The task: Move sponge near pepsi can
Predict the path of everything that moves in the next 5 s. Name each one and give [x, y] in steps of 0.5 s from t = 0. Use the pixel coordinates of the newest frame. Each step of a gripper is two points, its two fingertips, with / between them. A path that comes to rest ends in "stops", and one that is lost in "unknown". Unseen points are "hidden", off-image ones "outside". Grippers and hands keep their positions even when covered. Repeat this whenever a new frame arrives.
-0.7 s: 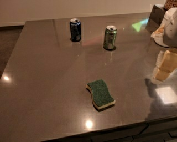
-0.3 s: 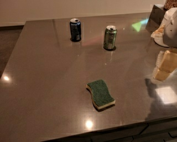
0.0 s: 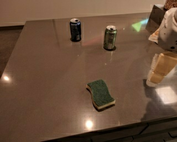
green and yellow sponge: [100, 94] [100, 94] [100, 94] [100, 94] [100, 94] [100, 94] [100, 93] [100, 87] [98, 74] [97, 65] [95, 60]
robot gripper with tan fingers: [150, 85]/[149, 39] [137, 92]/[139, 47] [127, 99]/[129, 55] [118, 106]/[120, 63] [109, 113]/[111, 70] [106, 114]/[107, 76] [105, 109]/[106, 82] [104, 100]/[105, 79] [102, 86]/[104, 65] [101, 77]/[104, 57] [97, 72]/[101, 52]

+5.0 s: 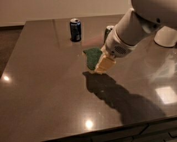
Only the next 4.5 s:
green and yellow sponge: [95, 60] [88, 51] [84, 46] [81, 44] [77, 41] [76, 42] [75, 43] [75, 44] [74, 46] [73, 48]
robot gripper with tan fingers: [97, 72]/[101, 52] [90, 62]/[95, 44] [86, 57]/[90, 40] [82, 53]/[86, 38] [78, 50]/[82, 35] [76, 50]/[80, 36] [75, 51]/[78, 38] [75, 52]/[78, 39] [74, 54]/[78, 37] [73, 55]/[78, 35]

